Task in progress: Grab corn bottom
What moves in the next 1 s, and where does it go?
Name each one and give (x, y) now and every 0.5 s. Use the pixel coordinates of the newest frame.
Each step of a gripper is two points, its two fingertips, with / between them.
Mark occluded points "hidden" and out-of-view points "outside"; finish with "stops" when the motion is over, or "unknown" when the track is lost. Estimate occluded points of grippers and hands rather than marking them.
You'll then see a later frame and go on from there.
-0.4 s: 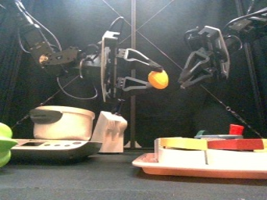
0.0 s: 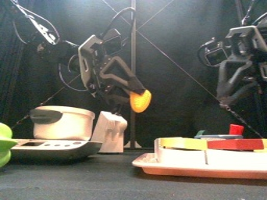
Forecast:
yellow toy corn piece: (140, 101) (132, 114) (132, 113)
left gripper: (144, 92)/(133, 102) (135, 105)/(124, 115) (135, 104)/(123, 114)
right gripper: (220, 104)/(223, 106) (263, 134)/(265, 135) (263, 142)/(265, 143)

